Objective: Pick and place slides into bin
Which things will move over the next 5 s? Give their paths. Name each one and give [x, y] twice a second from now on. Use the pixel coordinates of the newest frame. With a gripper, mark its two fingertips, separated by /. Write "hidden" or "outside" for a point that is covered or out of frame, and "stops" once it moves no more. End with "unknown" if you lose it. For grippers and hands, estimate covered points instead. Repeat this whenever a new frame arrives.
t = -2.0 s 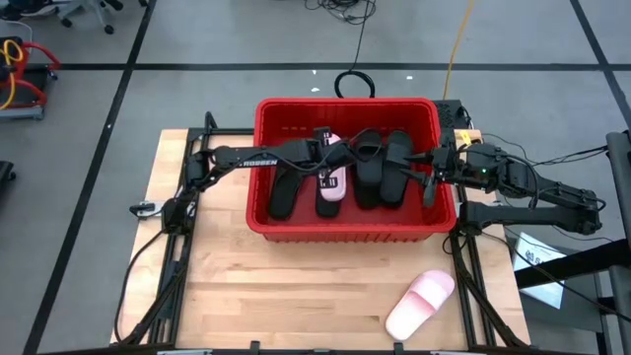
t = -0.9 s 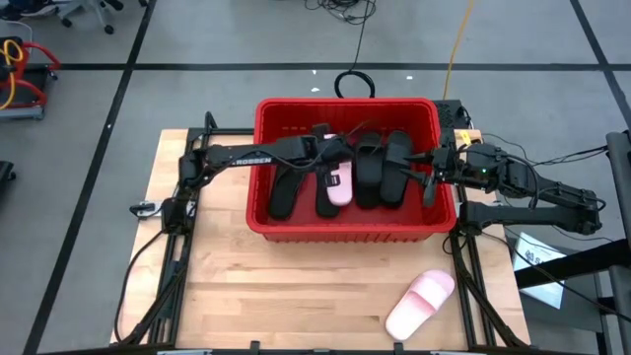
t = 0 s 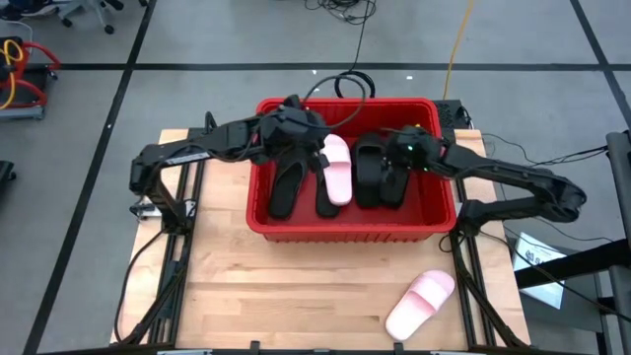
robot's left gripper: [327, 121]/[331, 130] [328, 124]/[332, 133] [328, 124]/[332, 133] [328, 124]/[332, 133] [328, 124]/[332, 133] [328, 124]/[332, 133] [328, 124]/[332, 133] [328, 124]/[332, 133] [329, 128]/[333, 137] [327, 134]/[331, 143] [332, 157]/[335, 168]
robot's right gripper: [375, 157]/[380, 148] [373, 150]/[377, 141] [372, 143]/[377, 134] [375, 140]/[375, 139] [372, 151]/[372, 151] [369, 158]/[370, 155] [367, 163]/[369, 155] [379, 162]/[383, 154] [405, 198]/[405, 197] [432, 252]/[431, 252] [455, 272]/[455, 272]

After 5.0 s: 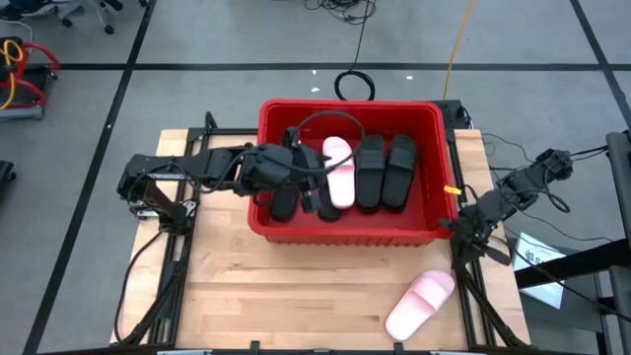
robot's left gripper: [332, 157]/[335, 168] [333, 173]/[335, 184] [332, 181]/[334, 192] [329, 183]/[330, 194] [328, 183]/[330, 194] [329, 191]/[330, 202] [329, 195]/[330, 206] stops
robot's right gripper: [455, 272]/[455, 272] [450, 270]/[450, 270] [472, 287]/[472, 287] [482, 305]/[482, 305] [461, 301]/[461, 301] [457, 300]/[455, 294] [446, 303]/[446, 294] [450, 307]/[451, 300] [453, 302]/[454, 295] [448, 305]/[449, 299] [444, 306]/[444, 301]

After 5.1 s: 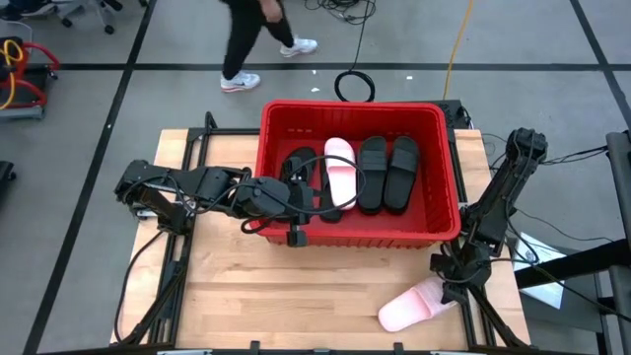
pink slide: [419, 304] [418, 306] [416, 309] [416, 312] [406, 307] [381, 271] [365, 248] [360, 243] [358, 242] [356, 238] [354, 234]
robot's left gripper: [327, 195]/[328, 206] [327, 195]/[328, 206] [327, 195]/[328, 207] [327, 196]/[328, 207] [329, 209]/[328, 220] [343, 218]/[341, 229] [354, 221]/[351, 231] [367, 220]/[365, 231] [371, 216]/[369, 227] [372, 220]/[372, 221] [370, 220]/[370, 220]
robot's right gripper: [442, 305]/[443, 300] [442, 302]/[442, 301] [443, 310]/[443, 310] [445, 316]/[445, 316] [447, 315]/[447, 315] [419, 283]/[419, 283] [398, 255]/[398, 255] [395, 249]/[395, 249] [395, 249]/[395, 249] [394, 248]/[394, 248] [394, 247]/[391, 243]

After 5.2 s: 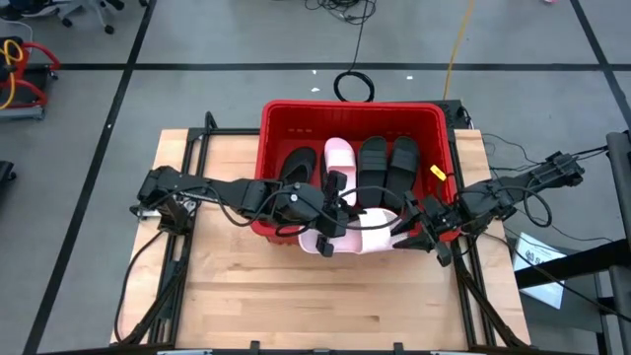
pink slide: [353, 232] [329, 195] [314, 164] [308, 159] [305, 162] [310, 160] [320, 157] [319, 161] [315, 164] [308, 165] [307, 167]
robot's left gripper: [365, 214]/[365, 214] [341, 181]/[341, 181] [303, 133]/[304, 133] [296, 137]/[296, 137] [293, 147]/[293, 147] [298, 143]/[298, 143] [309, 132]/[309, 132] [308, 143]/[308, 143] [304, 146]/[304, 146] [297, 147]/[297, 147] [295, 148]/[295, 148]
robot's right gripper: [394, 246]/[389, 238] [405, 241]/[397, 228] [398, 217]/[396, 202] [396, 210]/[395, 195] [395, 206]/[396, 191] [395, 199]/[397, 185] [395, 192]/[398, 178] stops

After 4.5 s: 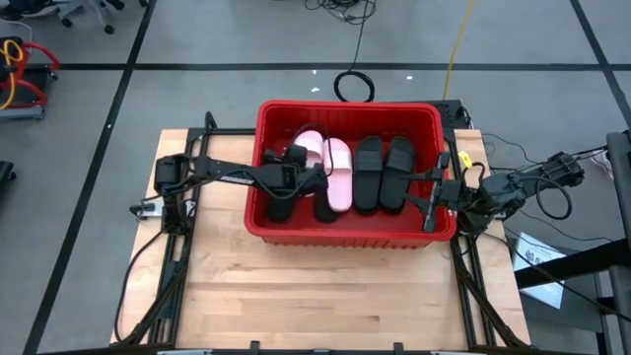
robot's left gripper: [297, 147]/[297, 147] [295, 148]/[295, 148] [298, 156]/[299, 156] [294, 159]/[300, 162] [292, 149]/[300, 154] [285, 148]/[285, 148] [247, 176]/[247, 176] [212, 201]/[212, 202] [212, 217]/[212, 217] [219, 230]/[219, 230] [211, 248]/[211, 248]
robot's right gripper: [396, 191]/[399, 177] [396, 189]/[400, 175] [397, 187]/[400, 174] [397, 187]/[400, 174] [402, 183]/[405, 171] [425, 208]/[425, 207] [466, 251]/[466, 251] [480, 268]/[480, 268] [477, 268]/[477, 268] [497, 279]/[497, 279] [498, 284]/[498, 284]

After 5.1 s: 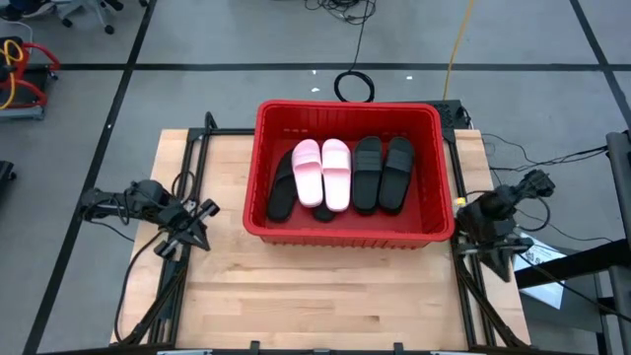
robot's left gripper: [209, 251]/[208, 252] [206, 261]/[205, 262] [206, 271]/[205, 271] stops

